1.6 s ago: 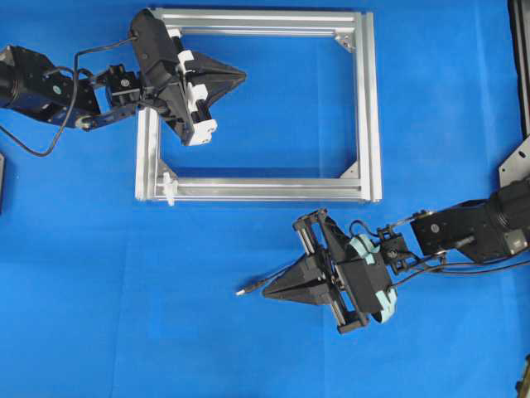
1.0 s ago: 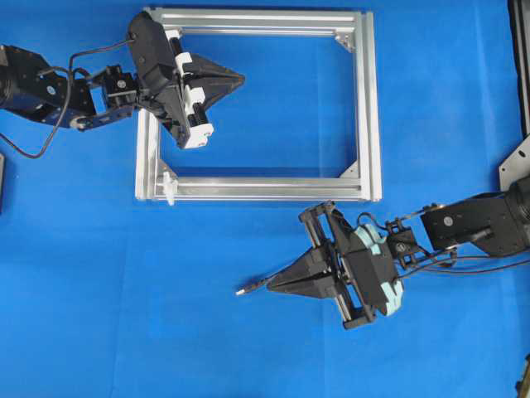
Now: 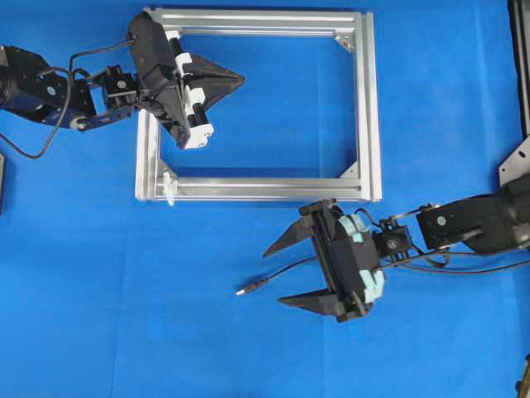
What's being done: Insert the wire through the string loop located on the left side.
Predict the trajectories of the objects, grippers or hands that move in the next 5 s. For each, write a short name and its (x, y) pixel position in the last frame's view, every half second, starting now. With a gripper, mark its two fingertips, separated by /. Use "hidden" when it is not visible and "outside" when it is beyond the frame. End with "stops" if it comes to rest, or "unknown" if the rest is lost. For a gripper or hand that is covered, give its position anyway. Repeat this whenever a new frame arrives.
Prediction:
black wire with plug: (383, 266) (383, 266) (383, 266) (381, 267) (379, 266) (378, 265) (378, 265) (378, 265) (377, 260) (374, 233) (372, 211)
robot's right gripper: (282, 311)/(266, 254) (279, 306)/(266, 253) (275, 297)/(267, 260) (272, 279)/(271, 278) (271, 279)/(271, 278) (269, 278)/(268, 277) (269, 278)/(268, 277) (269, 278)/(268, 277) (268, 278)/(268, 276) (260, 214)/(260, 213) (264, 182)/(264, 181)

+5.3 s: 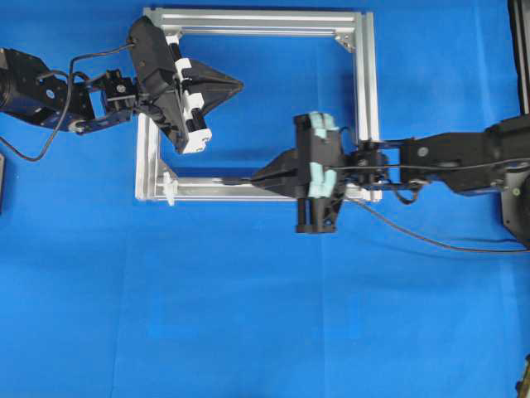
black wire with plug: (369, 209) (353, 218) (349, 222) (349, 222) (349, 223) (346, 225) (336, 227) (329, 229) stops
robot's left gripper: (236, 91)/(237, 94) (236, 91)/(237, 94) (236, 91)/(237, 94) (235, 91)/(236, 94) (235, 91)/(236, 95) (235, 91)/(236, 94) (235, 91)/(236, 94) (235, 91)/(236, 95) (207, 97)/(208, 100) (138, 93)/(139, 96) (136, 114)/(137, 117)
robot's right gripper: (254, 182)/(254, 181) (216, 185)/(216, 184) (211, 187)/(211, 186) (211, 187)/(211, 186) (211, 187)/(211, 186) (210, 188)/(210, 187) (184, 190)/(184, 189) (168, 190)/(169, 189) stops

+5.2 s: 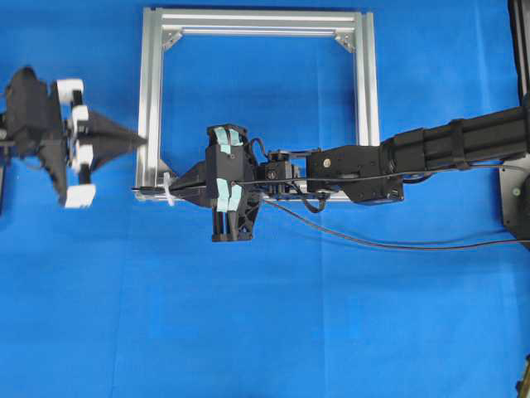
black wire with plug: (329, 230) (329, 230) (329, 230) (329, 230) (329, 230) (329, 230) (329, 230) (329, 230) (329, 230) (329, 230) (317, 234)
robot's left gripper: (136, 145)/(136, 149) (129, 187)/(129, 191) (132, 164)/(126, 212) (138, 166)/(133, 221) (145, 166)/(141, 219) (145, 166)/(141, 219) (145, 170)/(142, 215) (148, 188)/(147, 197) (147, 189)/(147, 197) (147, 189)/(146, 197) (125, 188)/(124, 196)
robot's right gripper: (168, 191)/(168, 190) (168, 190)/(168, 189) (168, 191)/(168, 190) (168, 190)/(169, 189) (169, 190)/(169, 189) (169, 190)/(169, 189) (168, 190)/(169, 189) (169, 190)/(169, 189) (170, 191)/(170, 187) (170, 214)/(175, 160) (171, 215)/(175, 160)

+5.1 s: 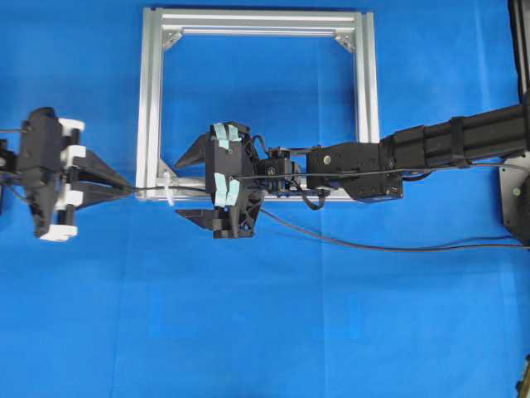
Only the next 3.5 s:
black wire with plug: (316, 235) (287, 245) (275, 233) (278, 233) (281, 234) stops
robot's left gripper: (118, 187)/(118, 195) (66, 179)/(65, 188) (36, 162)/(34, 172) (38, 178)/(35, 188) (47, 141)/(34, 203) (47, 137)/(37, 196) stops
robot's right gripper: (171, 215)/(175, 160) (171, 215)/(175, 160) (171, 215)/(175, 160) (171, 215)/(175, 160) (171, 215)/(175, 160) (168, 211)/(173, 155) (174, 200)/(179, 137) (180, 198)/(184, 134)

